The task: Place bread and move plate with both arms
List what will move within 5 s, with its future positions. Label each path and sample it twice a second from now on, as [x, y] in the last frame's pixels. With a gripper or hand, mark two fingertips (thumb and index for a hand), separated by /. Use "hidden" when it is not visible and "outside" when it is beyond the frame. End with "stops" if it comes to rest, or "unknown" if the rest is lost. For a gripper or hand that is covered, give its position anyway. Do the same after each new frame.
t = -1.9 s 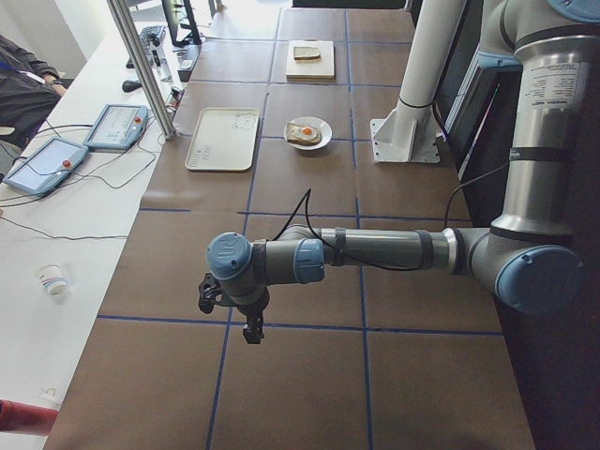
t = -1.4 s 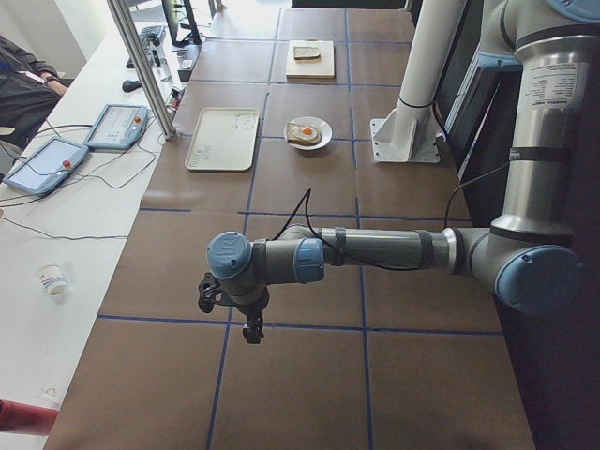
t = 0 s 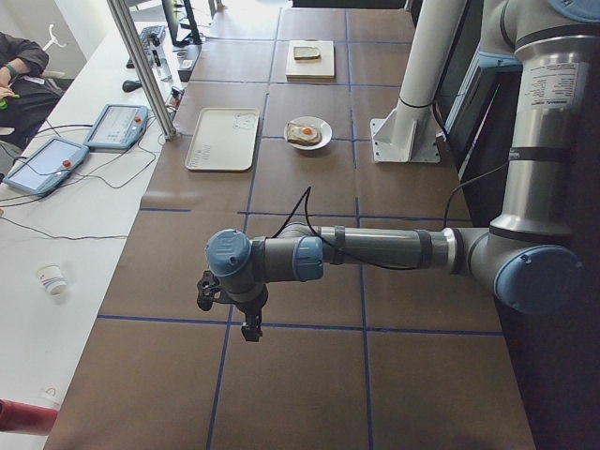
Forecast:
human hand on the right: [3, 85]/[7, 91] [12, 88]/[13, 94] [13, 89]/[12, 99] [15, 90]/[11, 103] [18, 87]/[12, 102] [21, 84]/[13, 97] [24, 80]/[14, 92] [26, 78]/[16, 90] [30, 79]/[21, 91] [37, 85]/[33, 97] [43, 91]/[44, 101]
robot's right gripper: [290, 6]/outside [289, 7]/[290, 1] [292, 27]/[294, 21] [297, 44]/[299, 37] [301, 51]/[302, 44] [304, 54]/[304, 50] stops

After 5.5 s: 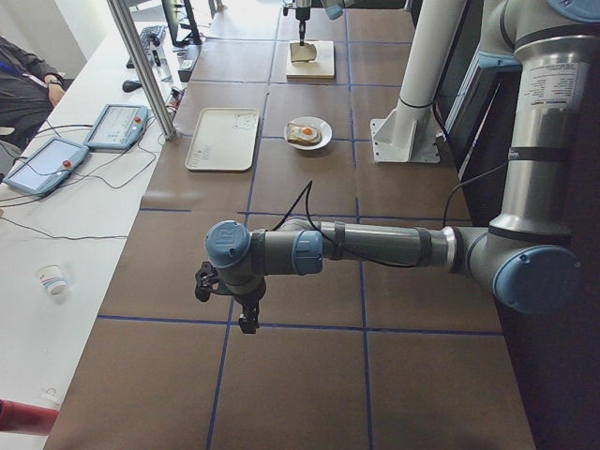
plain bread slice: [303, 53] [297, 42] [293, 43] [293, 66] [293, 88] [298, 109] [303, 127] stops
human hand on the right: [51, 98]/[55, 105] [51, 97]/[55, 104] [46, 92]/[49, 99] [32, 77]/[32, 84] [18, 62]/[16, 70] [11, 62]/[7, 70] [6, 64]/[2, 72] [5, 63]/[1, 69] [4, 60]/[2, 68] [3, 59]/[5, 70] [4, 61]/[11, 73]
human hand on the left: outside outside outside outside [13, 58]/[19, 62] [16, 68]/[25, 75] [18, 77]/[30, 88] [13, 77]/[18, 89] [8, 73]/[10, 82] stops
robot's left gripper: [256, 327]/[262, 293] [256, 326]/[262, 292] [256, 325]/[261, 291] [256, 321]/[259, 288] [256, 320]/[258, 286] [256, 319]/[258, 286] [256, 319]/[258, 286] [254, 317]/[256, 284] [252, 313]/[254, 280] [241, 293]/[248, 262] [239, 252]/[244, 224]
robot's right gripper: [302, 51]/[302, 50] [298, 40]/[298, 39] [286, 32]/[286, 32] [277, 46]/[277, 47] [295, 86]/[295, 86] [302, 111]/[302, 111] [305, 121]/[305, 121] [306, 123]/[306, 123] [304, 121]/[306, 120] [286, 102]/[290, 99] [281, 80]/[281, 71]

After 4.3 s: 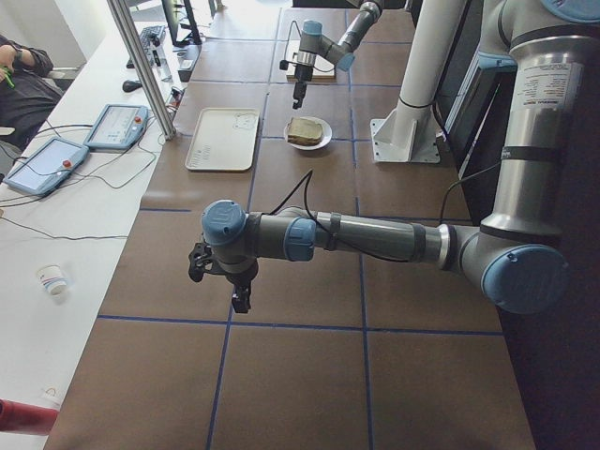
human hand on the right: [4, 58]/[3, 67] [3, 61]/[9, 73] [5, 61]/[13, 72] [7, 60]/[17, 70] [7, 53]/[17, 58] [5, 34]/[11, 30] [3, 19]/[5, 7] [5, 18]/[2, 7] [7, 18]/[2, 9] [7, 17]/[4, 10] [9, 13]/[5, 6]
human hand on the left: [5, 71]/[6, 79] [7, 72]/[8, 80] [11, 71]/[13, 80] [15, 69]/[18, 79] [15, 68]/[18, 78] [10, 67]/[12, 75] [4, 67]/[7, 73] [3, 72]/[5, 77] outside outside outside
robot's left gripper: [246, 305]/[252, 273] [237, 270]/[244, 241] [247, 230]/[249, 202] [257, 208]/[254, 181] [276, 175]/[271, 151] [295, 154]/[291, 141] [305, 152]/[302, 143] [308, 150]/[306, 142] [310, 150]/[308, 143] [311, 149]/[308, 142] [313, 144]/[312, 141]
robot's right gripper: [293, 110]/[297, 108] [281, 89]/[283, 83] [281, 68]/[280, 58] [283, 51]/[281, 42] [287, 39]/[284, 31] [289, 34]/[287, 27] stops

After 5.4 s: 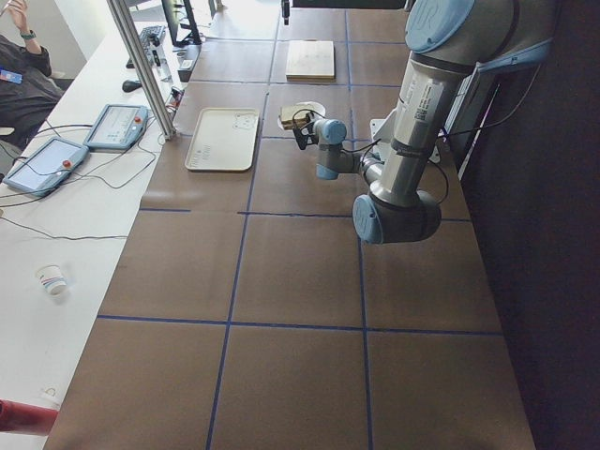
plain bread slice: [297, 114] [262, 115] [226, 116] [218, 122] [217, 130] stops
white round plate: [302, 118] [267, 119] [232, 120] [223, 126] [221, 134] stops
bread slice with fried egg: [297, 119] [262, 120] [227, 122] [219, 128] [218, 135] stops
robot's left gripper: [309, 129]/[308, 128] [281, 116]/[280, 115] [239, 128]/[238, 127] [231, 139]/[231, 138] [240, 146]/[233, 138] [248, 153]/[234, 135] [250, 161]/[242, 142] [240, 199]/[242, 181] [236, 265]/[246, 240] [251, 317]/[261, 284] [264, 331]/[272, 298]
robot's right gripper: [286, 30]/[284, 23] [284, 25]/[282, 17] [285, 20]/[282, 12] [287, 19]/[284, 12] [287, 19]/[283, 12] [287, 19]/[284, 12] [287, 20]/[285, 13] [287, 18]/[286, 11] [293, 16]/[292, 9] stops

